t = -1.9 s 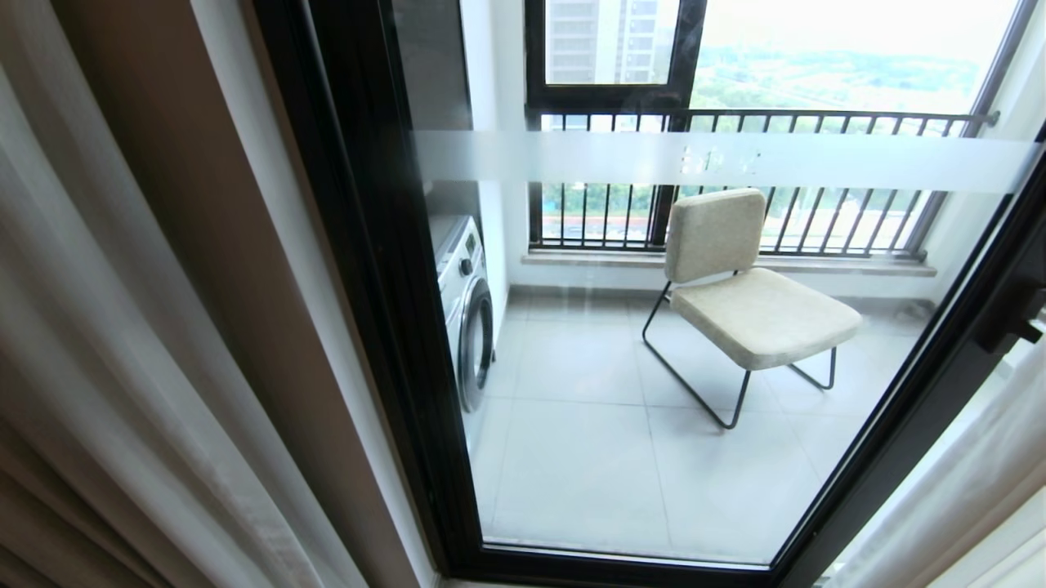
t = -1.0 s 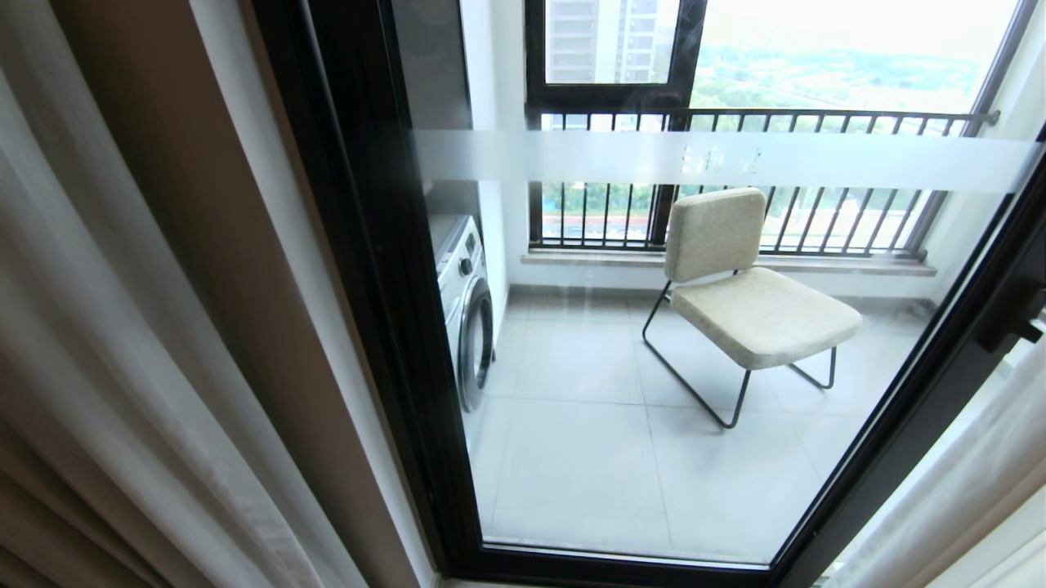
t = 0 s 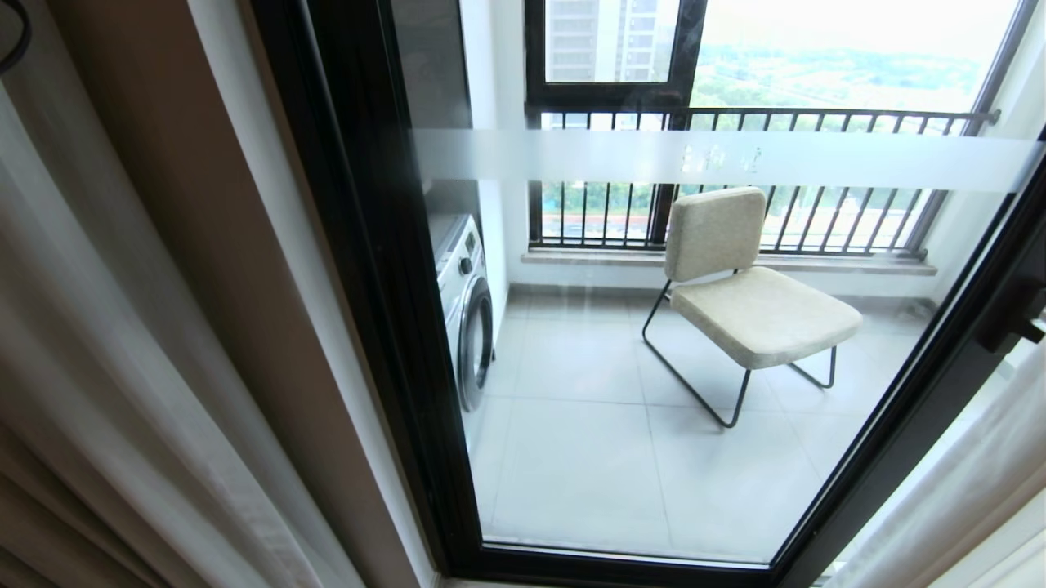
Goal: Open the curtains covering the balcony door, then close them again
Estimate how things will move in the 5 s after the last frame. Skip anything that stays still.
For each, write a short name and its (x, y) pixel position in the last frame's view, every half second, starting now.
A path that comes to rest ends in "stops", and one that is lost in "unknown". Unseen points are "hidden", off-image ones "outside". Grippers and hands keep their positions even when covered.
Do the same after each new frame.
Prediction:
sheer white curtain: (124, 346) (124, 346) (123, 347) (119, 348) (114, 351) (120, 340) (144, 316) (171, 297) (182, 293) (187, 290) (190, 290)

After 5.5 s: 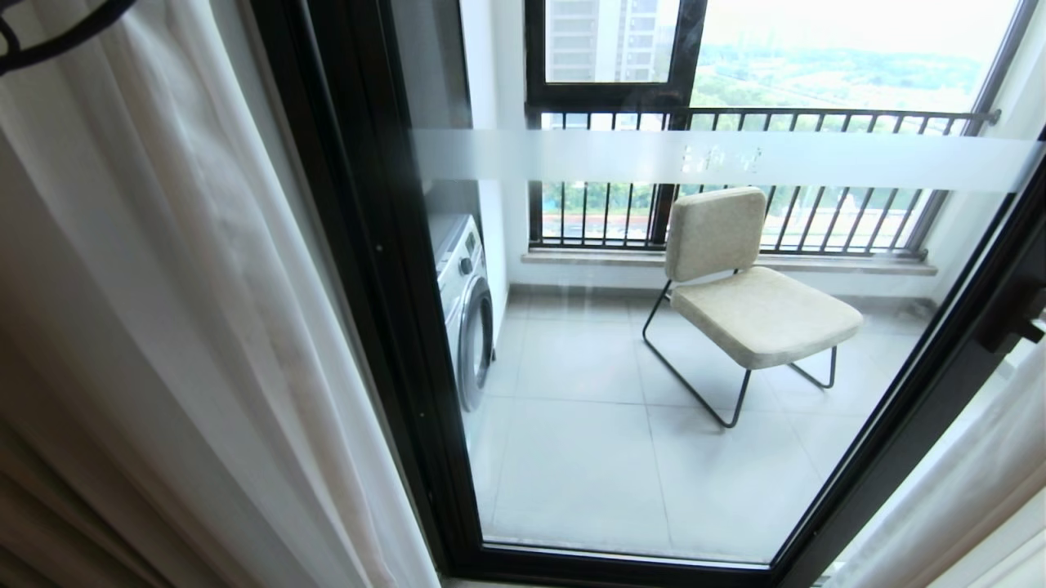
sheer white curtain: (193, 289) (196, 289) (190, 289) (191, 290) (192, 292) (192, 293) (191, 296) (190, 300) (190, 303) (174, 314) (161, 320)

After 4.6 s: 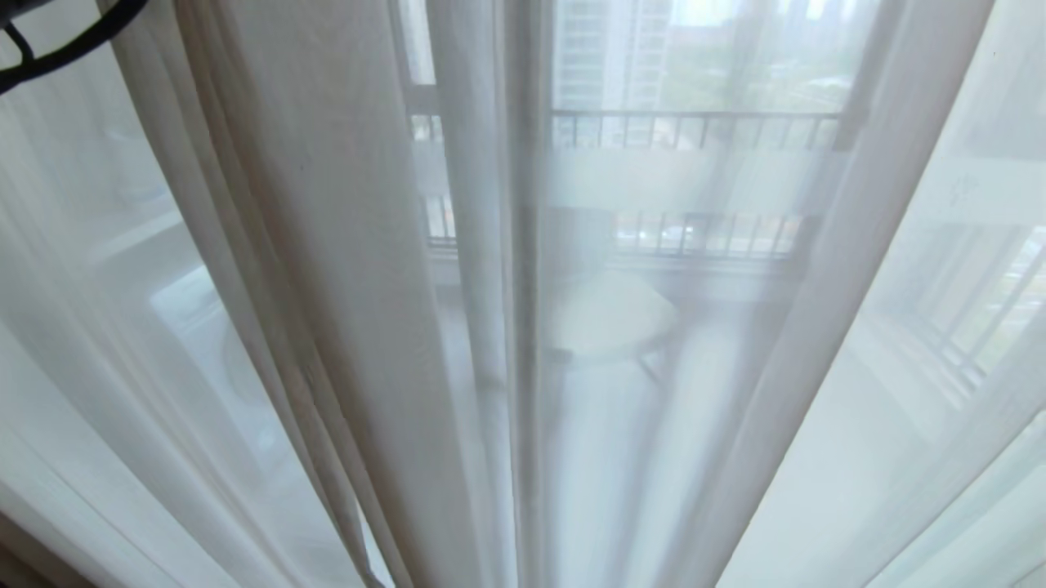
sheer white curtain: (170, 317) (159, 321) (148, 329) (130, 349) (130, 347) (173, 312) (290, 281) (394, 274) (394, 281) (351, 287) (284, 293)

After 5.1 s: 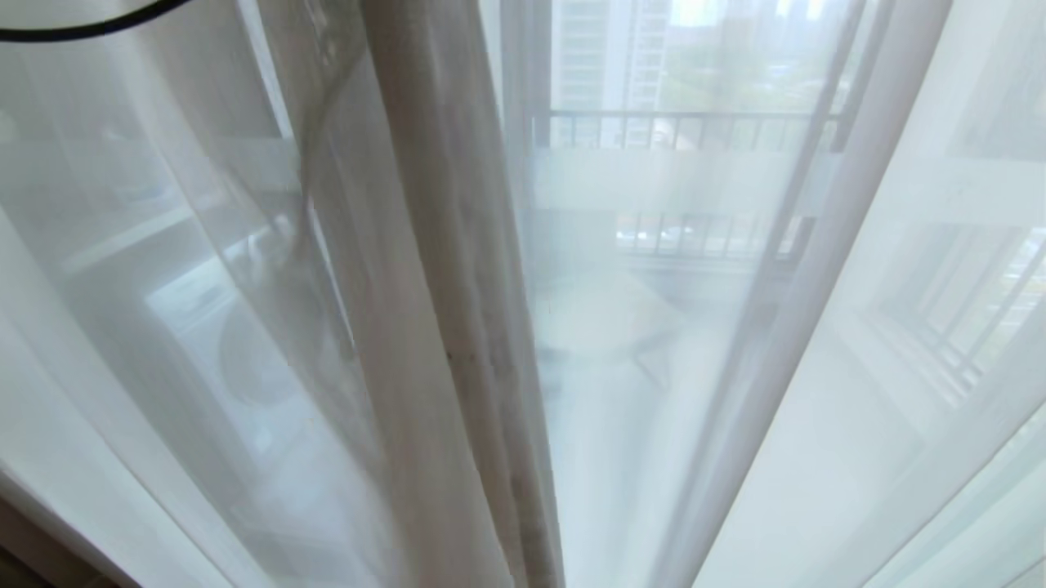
sheer white curtain: (275, 294) (224, 305) (206, 307) (194, 310) (188, 312) stops

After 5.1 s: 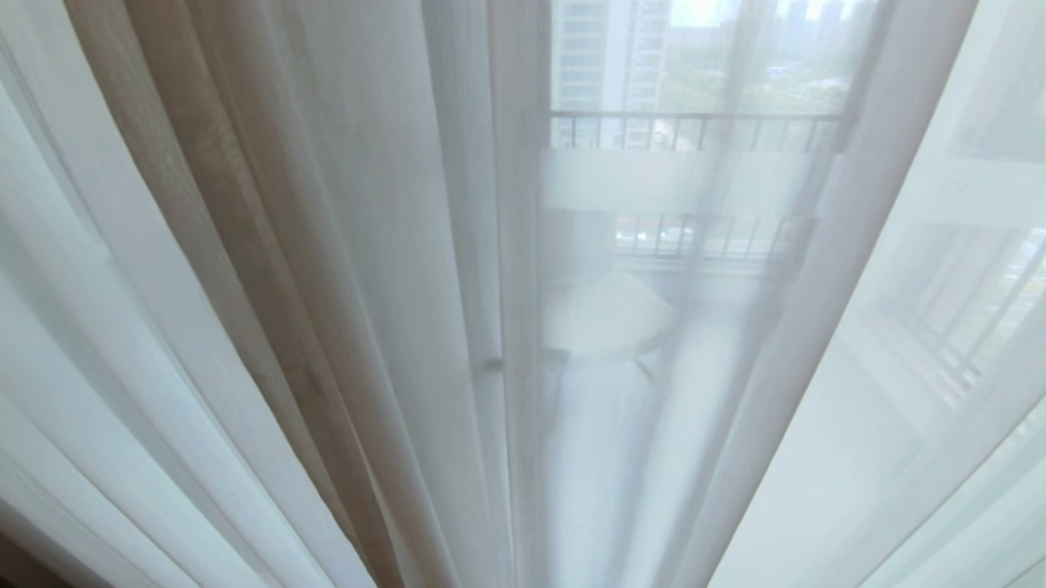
sheer white curtain: (183, 314) (183, 314) (183, 314) (183, 314) (183, 314) (183, 314) (183, 314) (183, 314) (180, 315) (197, 309) (229, 297)

